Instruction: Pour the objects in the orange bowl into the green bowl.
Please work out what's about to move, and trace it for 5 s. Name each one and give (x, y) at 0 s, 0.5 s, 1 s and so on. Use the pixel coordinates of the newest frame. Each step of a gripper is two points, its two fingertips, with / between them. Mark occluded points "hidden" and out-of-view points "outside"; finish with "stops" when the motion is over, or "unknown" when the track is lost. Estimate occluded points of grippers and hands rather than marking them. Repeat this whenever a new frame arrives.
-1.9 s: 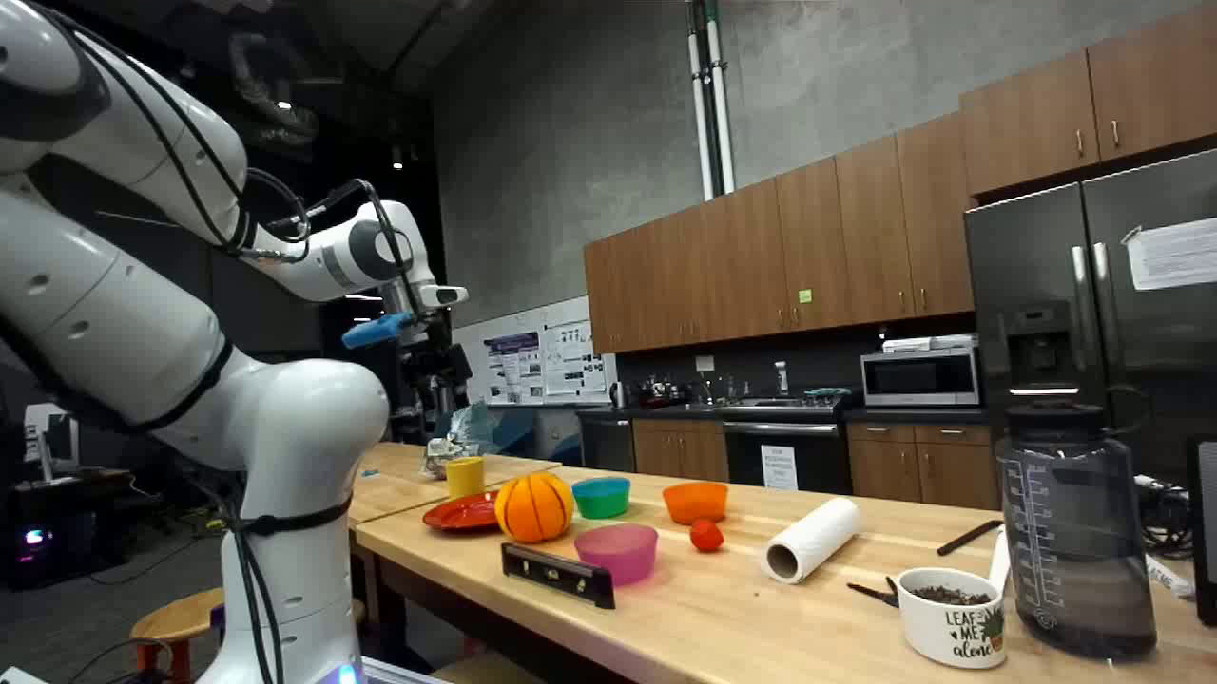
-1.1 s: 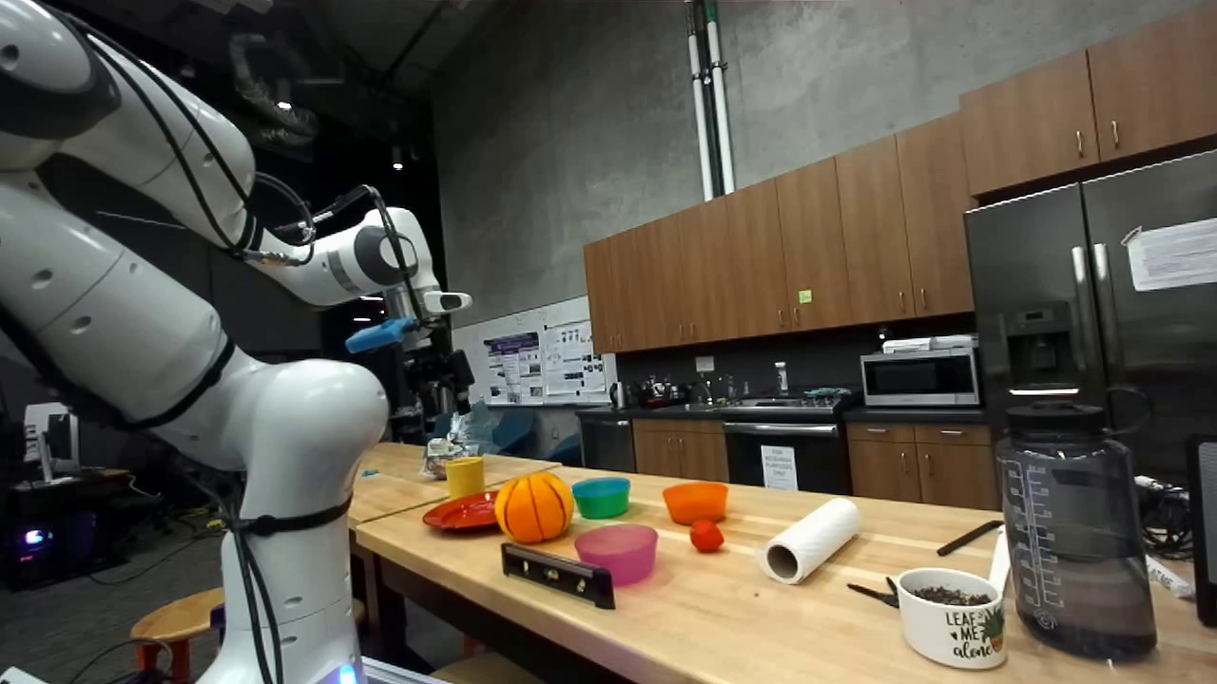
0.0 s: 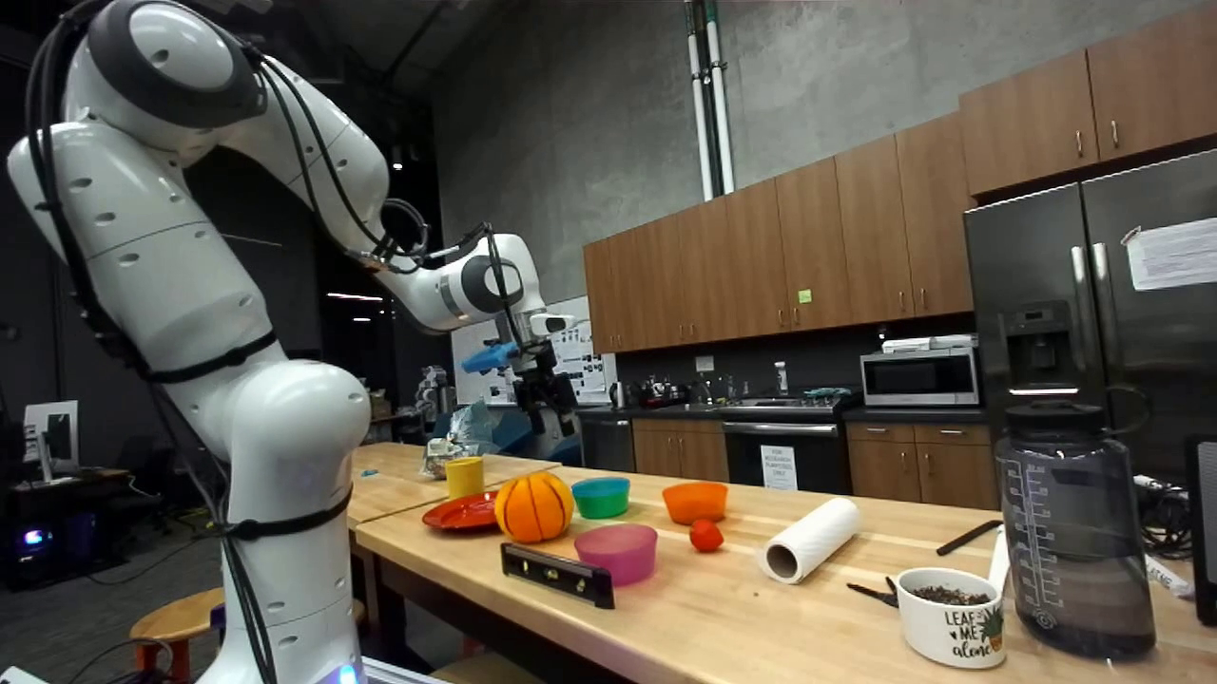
orange plastic bowl: (696, 503) (696, 503) (696, 503) (696, 503) (696, 503) (696, 503) (696, 503) (696, 503) (691, 502) (684, 499) (680, 472)
gripper: (569, 437)/(541, 437) (612, 432)/(587, 431) (625, 430)/(600, 429) (625, 430)/(601, 428) (639, 437)/(615, 435) (685, 457)/(660, 454) (714, 487)/(691, 481) (716, 509)/(704, 503) (708, 505)/(707, 505) (696, 496)/(695, 495) (693, 468)/(692, 467)

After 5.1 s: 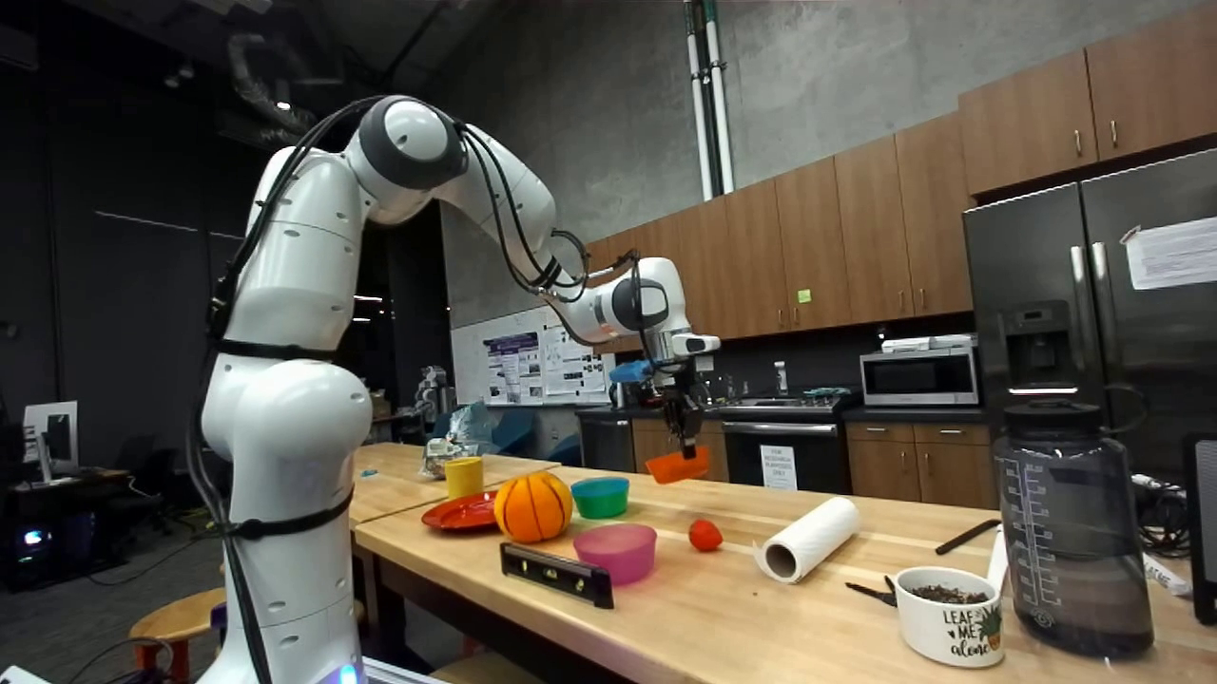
orange plastic bowl: (679, 464) (662, 448) (641, 443) (618, 444) (612, 441) (616, 444) (620, 443) stops
gripper: (691, 460)/(690, 459) (679, 434)/(678, 434) (653, 425)/(652, 425) (630, 427)/(629, 427) stops

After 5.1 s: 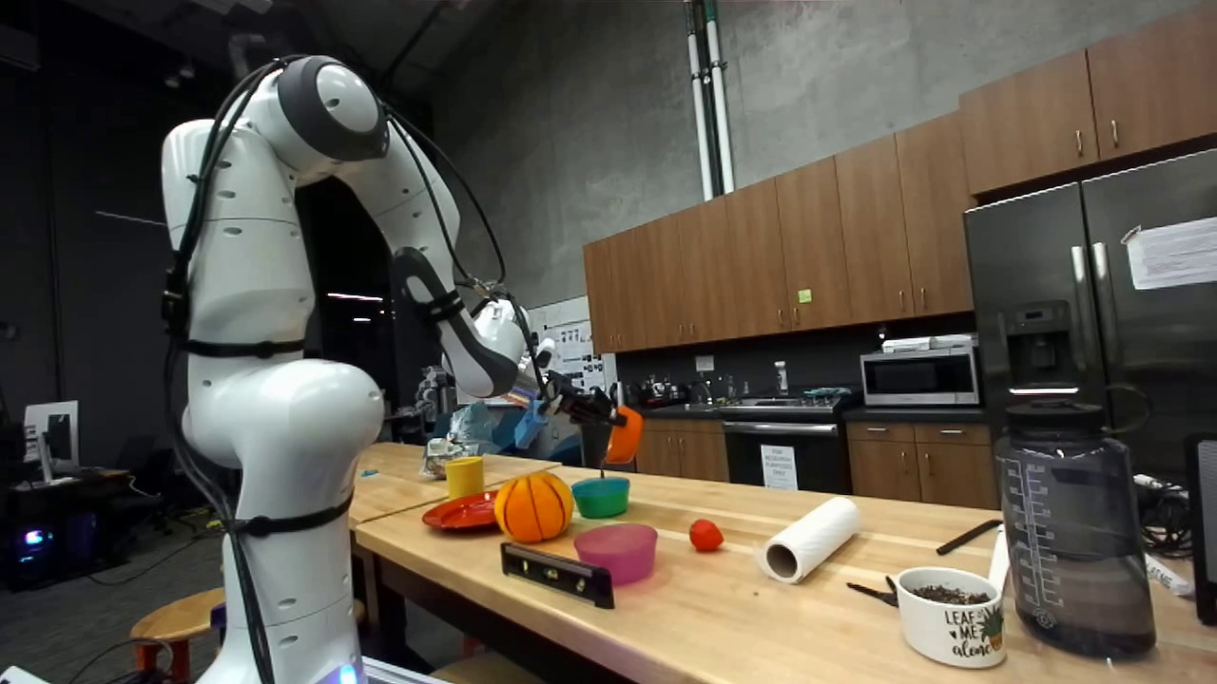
orange plastic bowl: (624, 435) (620, 433) (618, 430) (619, 426) (620, 423) (622, 418) (622, 414) (622, 413) (621, 408) stops
gripper: (627, 422)/(626, 423) (624, 420)/(624, 420) (621, 417)/(621, 417) (621, 415)/(620, 415) (622, 412)/(622, 412) (623, 408)/(623, 408) (624, 405)/(623, 406) (622, 404)/(622, 404) (620, 399)/(619, 400) stops

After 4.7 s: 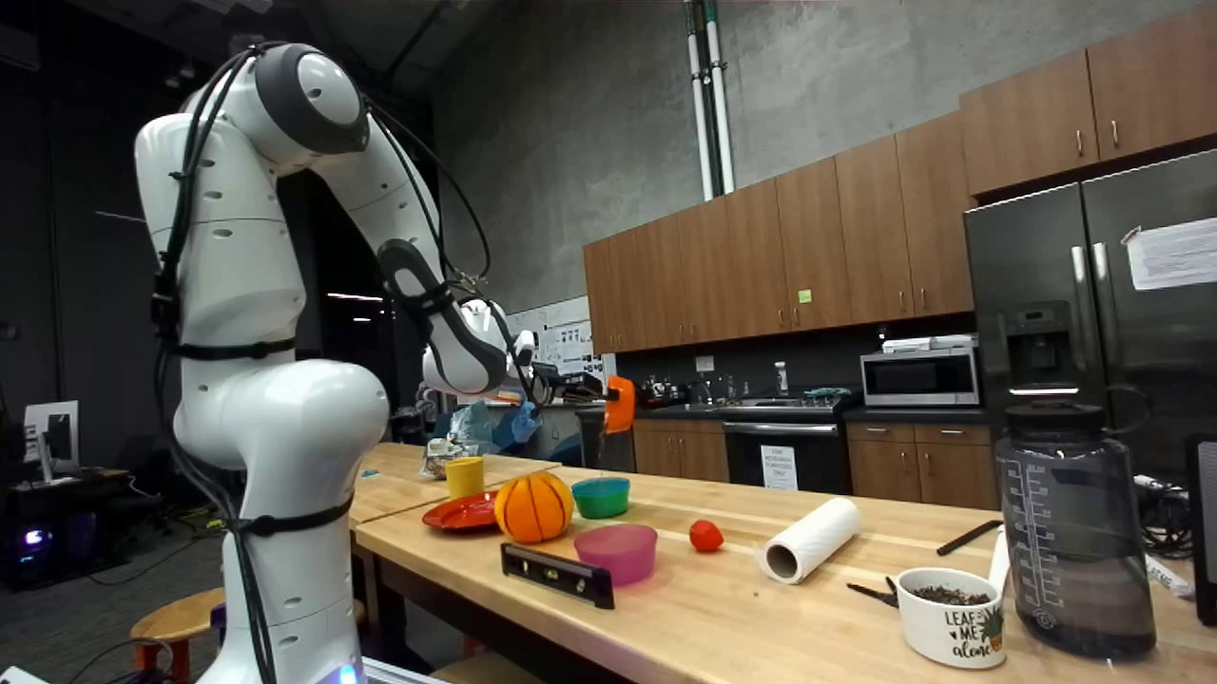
orange plastic bowl: (620, 405) (622, 401) (623, 398) (624, 396) (626, 393) (625, 391) (622, 389) (618, 387) (613, 384) (606, 383) (597, 385)
gripper: (619, 395)/(618, 396) (621, 393)/(620, 393) (622, 390)/(621, 390) (622, 387)/(622, 388) (623, 385)/(622, 386) (622, 383)/(622, 384) (619, 381)/(619, 382) (615, 379)/(615, 380) (612, 377)/(611, 377) (603, 378)/(602, 379) (593, 380)/(593, 380)

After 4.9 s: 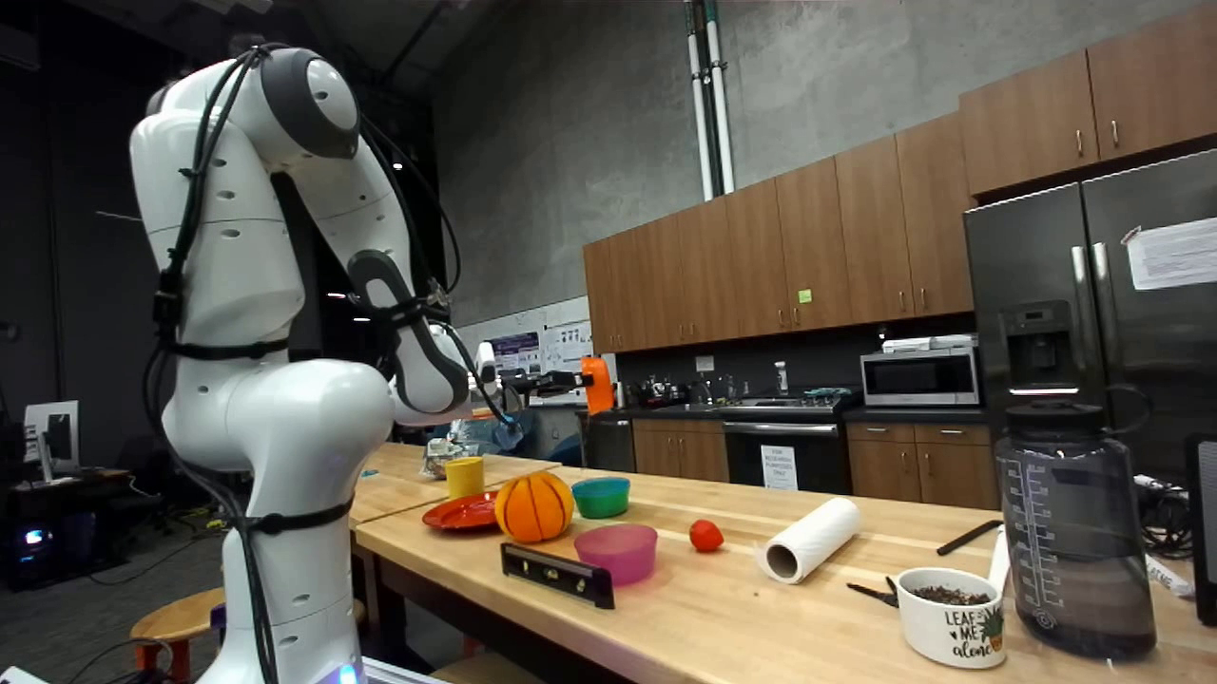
orange plastic bowl: (597, 386) (596, 382) (599, 380) (608, 380) (617, 380) (626, 389) (634, 409) (643, 428) (657, 447) (669, 473) (680, 493)
gripper: (594, 380)/(593, 380) (591, 375)/(590, 376) (592, 375)/(591, 375) (592, 375)/(591, 376) (604, 384)/(603, 384) (632, 374)/(631, 374) (652, 391)/(651, 391) (658, 419)/(658, 419) (669, 435)/(668, 435) (686, 467)/(685, 467) (699, 484)/(698, 484)

